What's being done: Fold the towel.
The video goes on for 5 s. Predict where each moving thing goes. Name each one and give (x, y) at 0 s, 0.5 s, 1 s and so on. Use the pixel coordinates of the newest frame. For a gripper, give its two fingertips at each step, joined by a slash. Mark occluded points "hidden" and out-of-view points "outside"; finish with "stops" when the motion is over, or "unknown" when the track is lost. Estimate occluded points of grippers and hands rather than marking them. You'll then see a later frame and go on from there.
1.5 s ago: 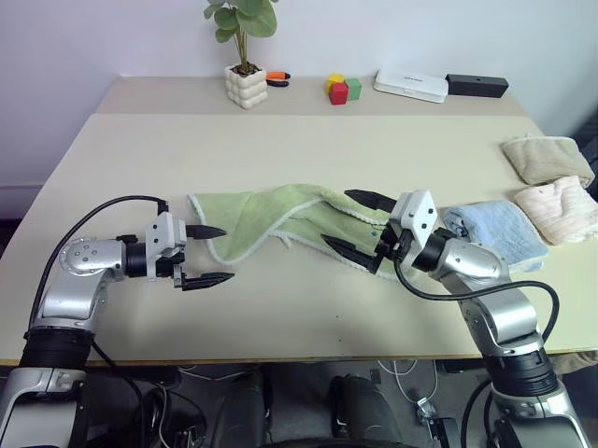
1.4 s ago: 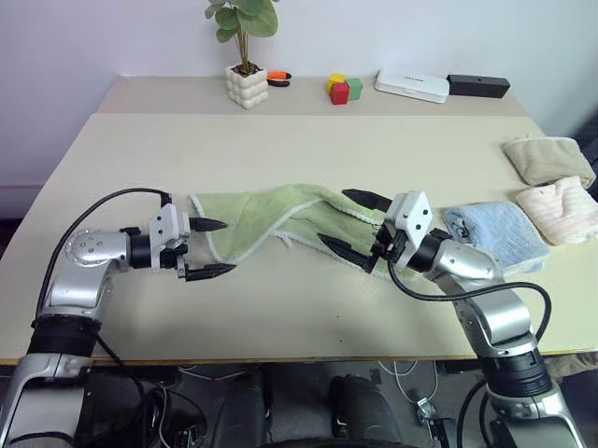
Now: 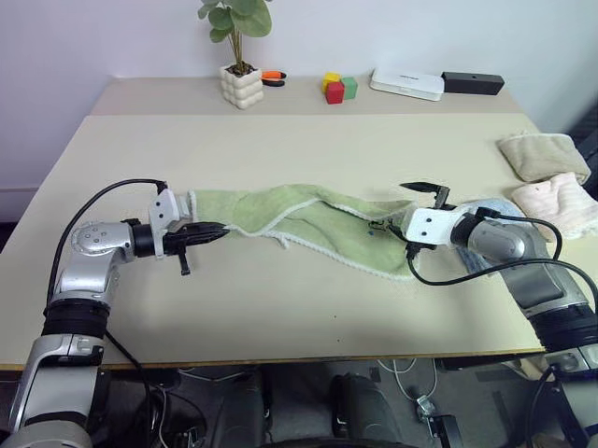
green towel: (310, 225) (310, 225) (316, 221) (293, 177) (270, 153) (275, 219) (277, 243) (275, 234) (275, 229) stops
left gripper: (226, 226)/(230, 231) (230, 231)/(235, 236) (220, 212)/(224, 216) (185, 153)/(190, 156) (151, 139)/(155, 143) (146, 237)/(150, 240) (144, 251)/(149, 256) (156, 212)/(161, 216) (160, 203)/(166, 207) (163, 198)/(172, 205) (154, 191)/(180, 215)
right gripper: (400, 185)/(385, 224) (389, 197)/(378, 222) (389, 183)/(388, 189) (380, 157)/(381, 163) (380, 163)/(382, 169) (393, 241)/(397, 249) (402, 263)/(406, 269) (386, 215)/(390, 221) (380, 200)/(384, 206) (378, 201)/(380, 213) (377, 186)/(369, 226)

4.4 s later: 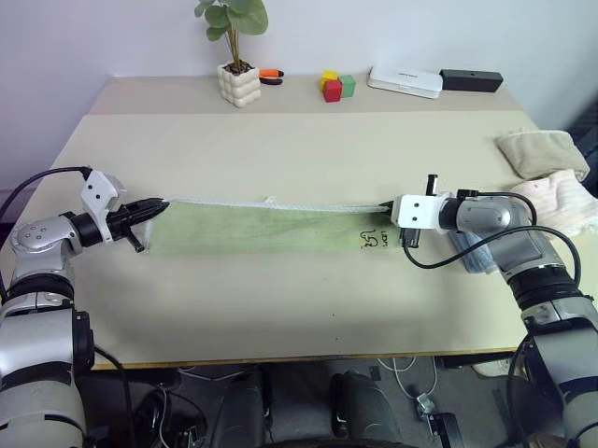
left gripper: (164, 200)/(170, 203) (156, 193)/(179, 213) (141, 147)/(146, 147) (213, 189)/(217, 188) (191, 200)/(205, 201) (178, 199)/(202, 208) (185, 196)/(195, 223) (189, 198)/(198, 228) (188, 194)/(201, 224) (188, 195)/(202, 225) (189, 200)/(202, 232)
right gripper: (378, 204)/(382, 210) (378, 189)/(371, 223) (379, 155)/(377, 159) (353, 194)/(349, 198) (387, 207)/(371, 208) (410, 214)/(385, 215) (401, 233)/(399, 240) (393, 223)/(398, 242) (388, 226)/(390, 237) (372, 233)/(369, 241) (332, 236)/(328, 243)

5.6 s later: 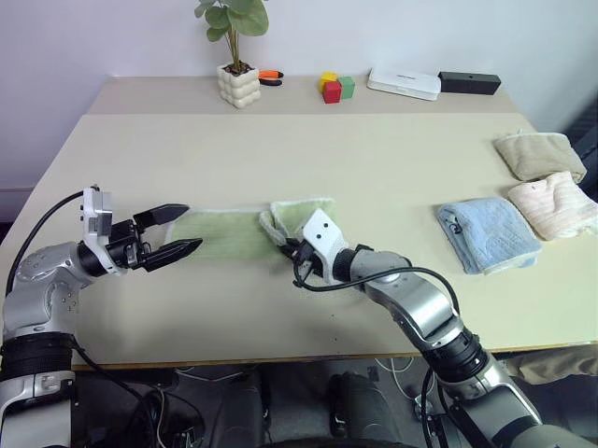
green towel: (256, 231) (256, 231) (256, 231) (256, 231) (256, 231) (256, 231) (256, 231) (256, 231) (256, 231) (260, 231) (273, 226)
left gripper: (190, 207)/(203, 240) (188, 206)/(202, 239) (190, 204)/(204, 238) (192, 204)/(206, 237) (192, 204)/(206, 236) (192, 203)/(206, 236) (171, 214)/(189, 237) (160, 241)/(170, 249) (163, 244)/(163, 262) (180, 237)/(178, 255) (222, 222)/(221, 230)
right gripper: (283, 240)/(279, 245) (277, 235)/(271, 246) (303, 159)/(273, 184) (288, 216)/(285, 219) (299, 211)/(271, 234) (284, 208)/(258, 237) (277, 200)/(271, 208) (299, 205)/(294, 215) (313, 199)/(302, 231) (315, 192)/(297, 236) (330, 193)/(312, 236)

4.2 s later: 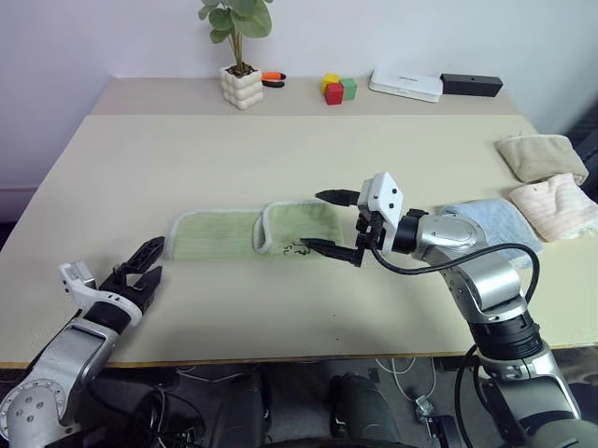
green towel: (256, 231) (263, 231) (279, 223) (297, 216) (313, 223) (318, 227) (318, 227) (317, 228) (314, 229) (309, 228) (307, 228)
left gripper: (163, 237)/(162, 266) (192, 237)/(190, 247) (243, 212)/(241, 219) (300, 198)/(298, 202) (345, 232)/(346, 235) (348, 238)/(358, 251) (335, 222)/(348, 239) (321, 207)/(328, 214) (306, 200)/(313, 200) (294, 184)/(316, 185) (257, 180)/(273, 180)
right gripper: (315, 195)/(299, 240) (315, 189)/(296, 233) (341, 196)/(323, 239) (374, 201)/(356, 243) (408, 201)/(384, 240) (411, 184)/(383, 221) (387, 177)/(363, 206) (353, 200)/(342, 213) (347, 211)/(344, 213) (374, 202)/(366, 196) (377, 174)/(347, 187)

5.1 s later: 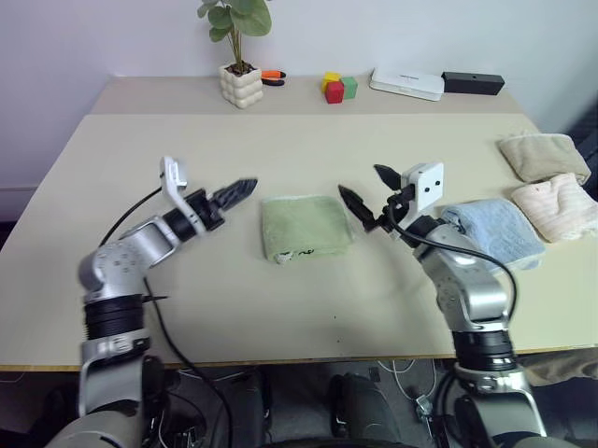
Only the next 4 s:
green towel: (307, 228) (307, 228) (319, 225) (330, 217) (260, 196) (175, 195) (135, 204) (127, 203) (125, 203)
left gripper: (246, 181)/(258, 180) (265, 222)/(259, 235) (296, 226)/(290, 235) (307, 222)/(302, 228) (240, 209)/(236, 215) (162, 214)/(162, 220) (131, 226)/(134, 230) (125, 222)/(129, 228) (137, 213)/(136, 228)
right gripper: (374, 165)/(338, 186) (347, 183)/(323, 219) (345, 192)/(323, 231) (364, 208)/(347, 251) (377, 214)/(361, 251) (370, 204)/(356, 243) (360, 198)/(347, 240) stops

